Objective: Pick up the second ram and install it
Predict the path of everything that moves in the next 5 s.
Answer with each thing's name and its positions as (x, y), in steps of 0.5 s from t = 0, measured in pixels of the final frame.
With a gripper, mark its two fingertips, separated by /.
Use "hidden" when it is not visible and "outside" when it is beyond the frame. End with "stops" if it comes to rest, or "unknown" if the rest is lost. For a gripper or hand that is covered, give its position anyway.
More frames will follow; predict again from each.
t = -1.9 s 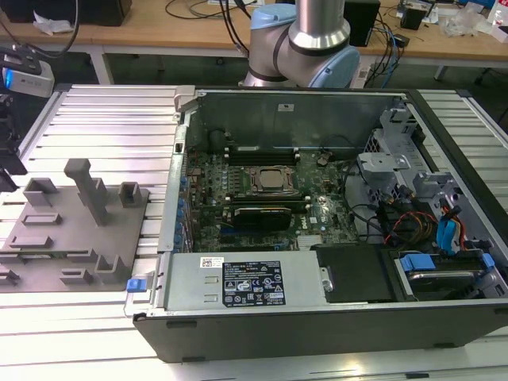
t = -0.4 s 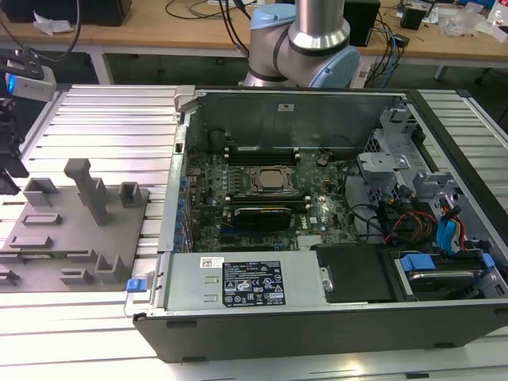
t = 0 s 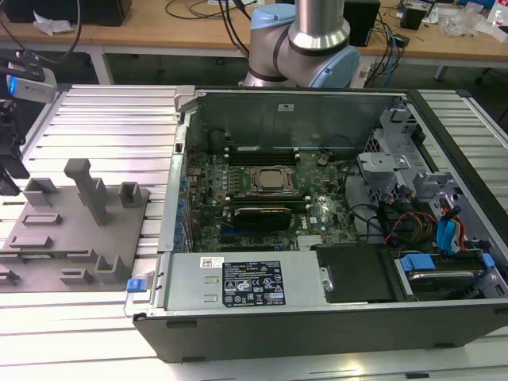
black robot gripper: (17, 194)/(26, 176) (18, 195)/(28, 178) (19, 197)/(29, 180) (21, 198)/(30, 182) (21, 202)/(31, 185) (22, 206)/(32, 189) (23, 209)/(33, 192) (24, 213)/(33, 195) (23, 221)/(32, 203) (23, 225)/(32, 207) (24, 227)/(33, 209)

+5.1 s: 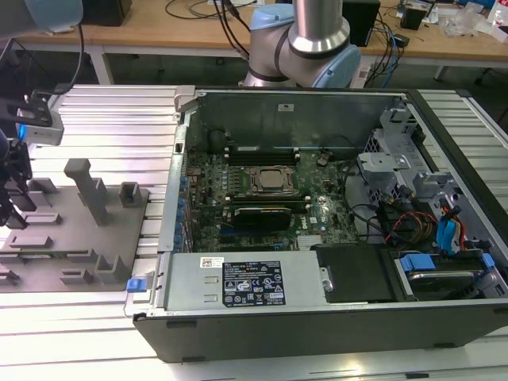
black robot gripper: (25, 228)/(33, 210) (26, 230)/(35, 212) (27, 232)/(36, 214) (28, 233)/(37, 215) (29, 235)/(38, 217) (30, 237)/(39, 220) (36, 247)/(45, 230) (41, 254)/(48, 237) (43, 259)/(50, 242) (46, 262)/(53, 245) (48, 263)/(53, 247)

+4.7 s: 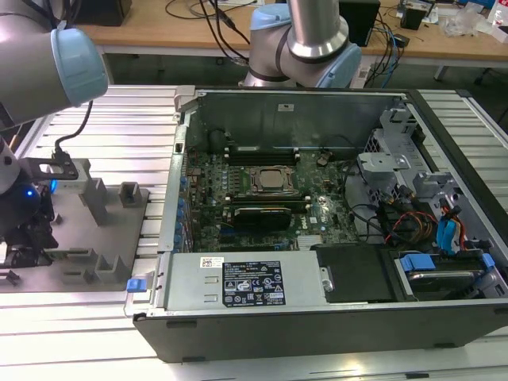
green RAM stick: (44, 255) (44, 255) (44, 255) (44, 255) (44, 256) (42, 253) (39, 250) (37, 247) (34, 244) (32, 240) (30, 237)
black robot gripper: (48, 264)/(54, 246) (48, 262)/(53, 248) (48, 260)/(52, 250) (49, 259)/(52, 251) (49, 257)/(51, 253) (47, 255)/(48, 251) (44, 252)/(45, 248) (41, 249)/(43, 245) (39, 246)/(40, 242) (36, 243)/(38, 239) (34, 240)/(36, 236)

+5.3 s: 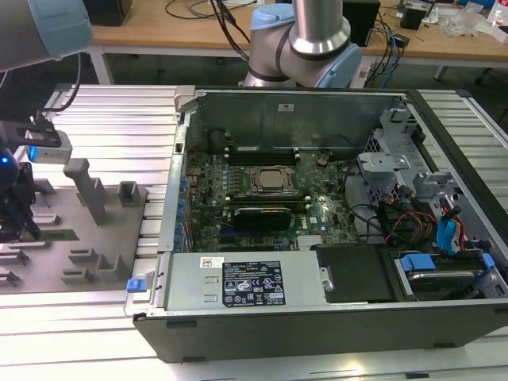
green RAM stick: (29, 236) (23, 230) (20, 225) (15, 219) (9, 212) (7, 208) (3, 202) (0, 192) (0, 181) (0, 172) (0, 162)
black robot gripper: (33, 238)/(34, 234) (27, 232)/(29, 228) (22, 227)/(25, 223) (17, 221)/(20, 217) (12, 214)/(14, 210) (9, 210)/(11, 206) (4, 204)/(6, 200) (0, 195)/(1, 191) (0, 184)/(0, 179) (0, 175)/(0, 170) (0, 165)/(0, 161)

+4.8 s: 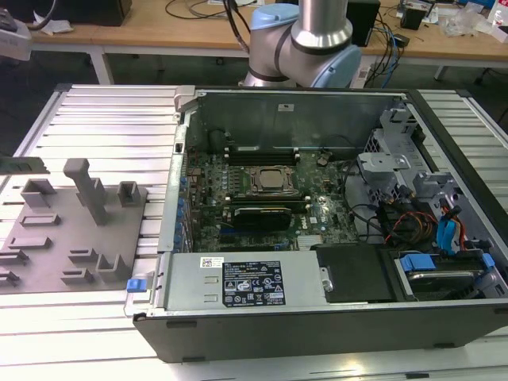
green RAM stick: (0, 166) (0, 157) (0, 148) (0, 139) (0, 132) (0, 125) (0, 118) (0, 117) (7, 117) (26, 117) (46, 117)
black robot gripper: (0, 169)/(0, 164) (0, 160)/(0, 155) (0, 151)/(0, 146) (0, 142)/(0, 138) outside outside outside (0, 120)/(0, 115) (9, 120)/(11, 115) (28, 120)/(30, 115) (49, 120)/(51, 115)

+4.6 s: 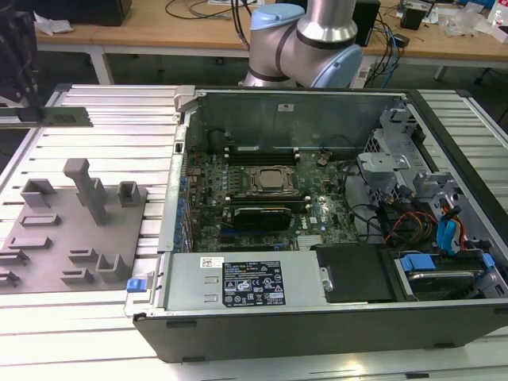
green RAM stick: (29, 117) (50, 117) (71, 117) (91, 117) (109, 117) (125, 117) (137, 117) (148, 117) (166, 116) (181, 115) (191, 114)
black robot gripper: (32, 120)/(34, 115) (53, 120)/(55, 115) (74, 120)/(76, 115) (95, 120)/(97, 115) (112, 120)/(114, 115) (129, 120)/(130, 115) (140, 119)/(142, 115) (152, 119)/(153, 114) (170, 118)/(171, 113) (186, 117)/(187, 113) (196, 116)/(196, 111)

